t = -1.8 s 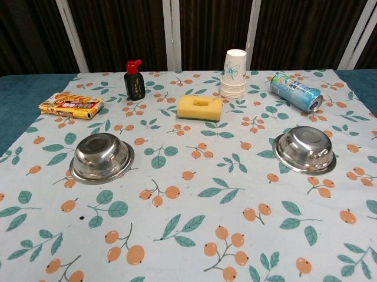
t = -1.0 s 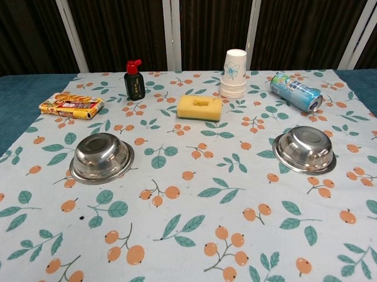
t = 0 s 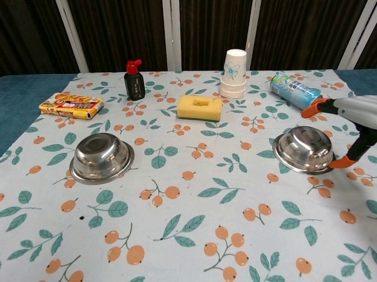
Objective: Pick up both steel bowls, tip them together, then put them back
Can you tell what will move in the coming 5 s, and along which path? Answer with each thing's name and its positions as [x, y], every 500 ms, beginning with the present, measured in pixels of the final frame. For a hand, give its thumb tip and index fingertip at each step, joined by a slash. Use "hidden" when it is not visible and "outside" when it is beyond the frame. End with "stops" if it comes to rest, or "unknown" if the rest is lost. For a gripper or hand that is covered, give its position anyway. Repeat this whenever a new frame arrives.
steel bowl: [305, 150] [305, 149] [305, 149] [303, 149] [307, 143] [323, 122] [343, 102] [354, 97] [356, 95] [359, 93] [361, 93]
left robot hand: outside outside outside outside outside [25, 144]/[53, 94] [81, 165]/[112, 121] [95, 172]/[124, 133] [95, 173]/[123, 137] [96, 176]/[121, 143] [96, 177]/[119, 145]
right robot hand: [330, 165]/[303, 115] [316, 165]/[293, 121] [307, 167]/[287, 126] [305, 170]/[286, 129] [310, 163]/[289, 122] [327, 142]/[304, 100] [348, 122]/[323, 79] [359, 117]/[334, 75] [362, 115]/[337, 73] [364, 114]/[340, 72] [366, 114]/[344, 72]

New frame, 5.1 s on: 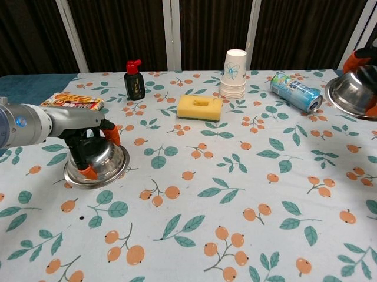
steel bowl: [97, 163] [109, 144] [116, 98] [126, 66] [147, 60] [167, 62] [178, 52] [181, 42] [178, 38] [179, 40] [172, 36]
steel bowl: [362, 93] [363, 81] [351, 65] [311, 55] [267, 57] [244, 64] [226, 59] [212, 49] [204, 43] [204, 38] [216, 35]
left robot hand: [95, 177]/[118, 145] [108, 156]/[127, 123] [115, 110]/[127, 71] [128, 80]/[130, 34] [152, 77]/[147, 27] [172, 82]/[166, 28] [183, 72]/[177, 14] [188, 63]/[175, 4] [186, 61]/[171, 0] [187, 64]/[175, 1] [179, 60]/[167, 0]
right robot hand: [366, 114]/[344, 72] [368, 101]/[349, 58] [354, 82]/[343, 40] [310, 63]/[311, 30] [262, 56]/[271, 33] [237, 61]/[249, 41] [217, 55]/[229, 33] [200, 41]/[217, 23] [190, 28]/[212, 23] [193, 15]/[215, 14] [206, 12]/[227, 9]

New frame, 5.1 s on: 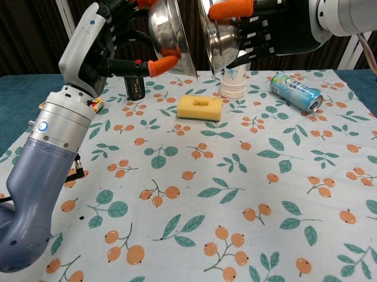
steel bowl: [171, 35] [173, 39] [181, 47] [171, 41] [146, 67] [106, 126] [107, 134] [118, 139] [128, 147] stops
steel bowl: [219, 34] [215, 41] [211, 45] [239, 31] [279, 51] [295, 93] [299, 120] [296, 135] [291, 145] stops
left robot hand: [177, 59]/[165, 0] [178, 65]/[168, 1] [184, 75]/[178, 8] [176, 72]/[172, 1] [147, 89]/[151, 34] [108, 137]/[115, 100] [110, 141]/[117, 110] [127, 139]/[134, 105] [135, 136]/[147, 95] [98, 114]/[117, 69] outside
right robot hand: [209, 12]/[230, 9] [205, 18]/[227, 13] [203, 22]/[224, 18] [233, 8]/[250, 3] [280, 62]/[271, 22] [303, 111]/[276, 72] [309, 138]/[276, 102] [306, 150]/[272, 112] [306, 141]/[273, 97] [328, 93]/[300, 37] outside

